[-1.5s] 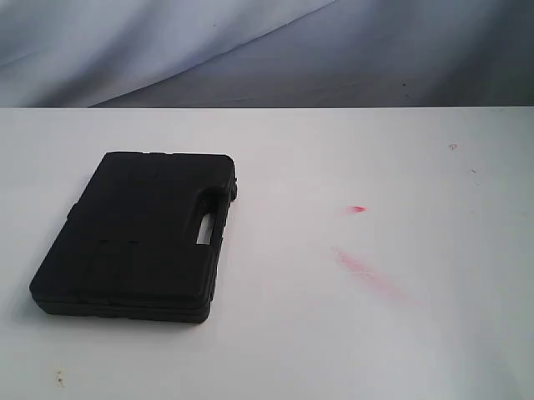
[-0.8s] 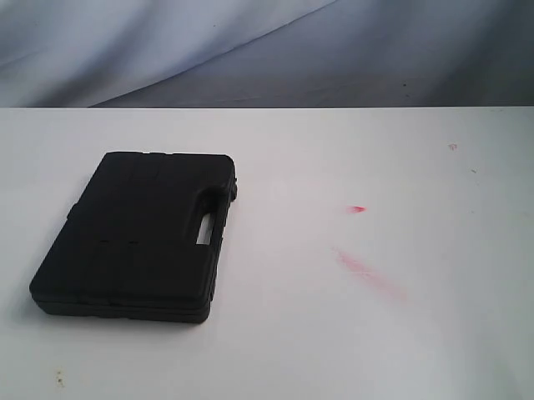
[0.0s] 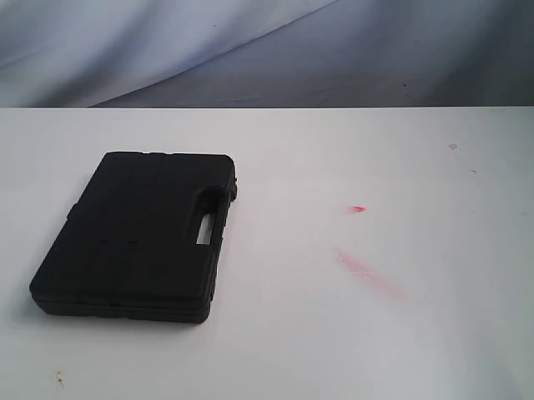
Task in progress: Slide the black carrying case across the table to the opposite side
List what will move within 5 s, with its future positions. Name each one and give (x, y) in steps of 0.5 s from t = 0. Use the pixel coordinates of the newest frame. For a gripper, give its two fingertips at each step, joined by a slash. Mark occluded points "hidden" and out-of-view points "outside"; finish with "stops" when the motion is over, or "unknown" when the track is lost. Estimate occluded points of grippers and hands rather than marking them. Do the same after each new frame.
robot's left gripper: outside outside outside outside outside outside (60, 224)/(60, 224) (207, 206)/(207, 206) (221, 211)/(222, 211) (214, 203)/(239, 204) (204, 215)/(236, 216)

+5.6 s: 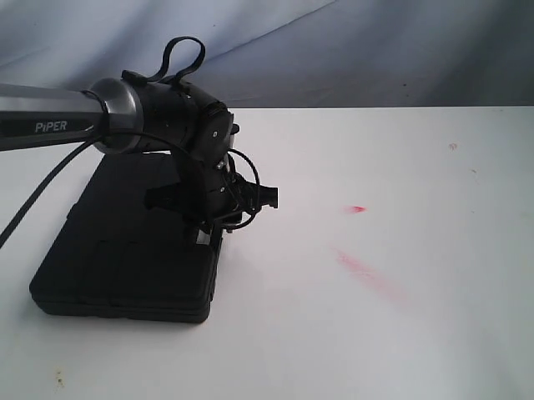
black carrying case: (141, 231) (171, 229) (214, 233) (231, 232) (236, 232) stops
robot's left gripper: (213, 230)/(236, 230) (244, 226)/(255, 226) (288, 234)/(300, 234) (309, 233)/(320, 233) (308, 233)/(321, 232) (297, 201)/(321, 202) (334, 120)/(336, 121) (257, 90)/(257, 90) outside outside outside

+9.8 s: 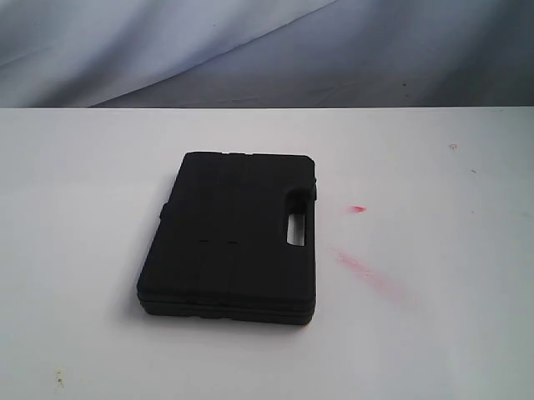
black carrying case: (236, 232) (236, 232) (236, 232) (236, 232) (236, 232) (236, 232) (236, 232) (236, 232) (236, 232) (277, 244) (357, 248)
robot's right gripper: outside (474, 156)/(474, 156) (376, 200)/(376, 200) (317, 218)/(317, 218) (295, 208)/(313, 210) (296, 207)/(315, 208) (303, 219)/(321, 220) (297, 224)/(321, 225) (298, 231)/(311, 232) (334, 235)/(346, 234) (419, 244)/(433, 243)

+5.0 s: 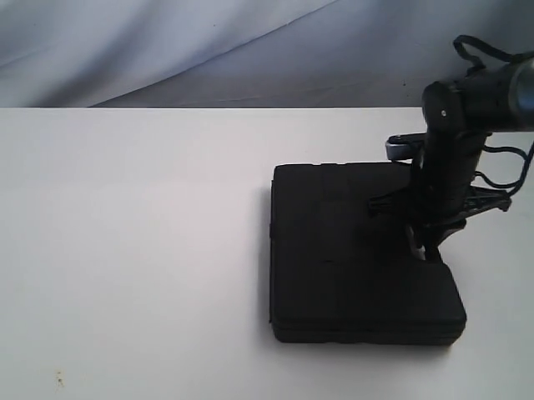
black carrying case: (357, 248) (390, 250) (392, 250) (393, 250) (393, 249) (394, 249) (396, 249) (400, 247) stops
robot's right gripper: (419, 244)/(433, 243) (451, 248)/(465, 247) (452, 247)/(466, 246) (453, 246)/(467, 246) (453, 246)/(467, 246) (454, 246)/(468, 245) (456, 245)/(470, 245) (459, 244)/(473, 243) (464, 244)/(478, 243) (457, 240)/(475, 239) (457, 196)/(476, 196)

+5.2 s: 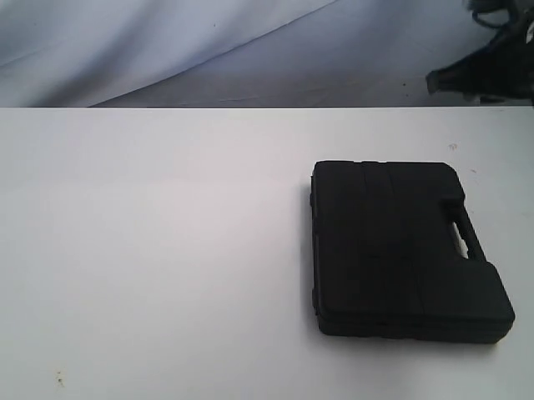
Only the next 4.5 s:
robot's right gripper: (467, 100)/(474, 99) outside outside outside outside outside outside outside outside outside

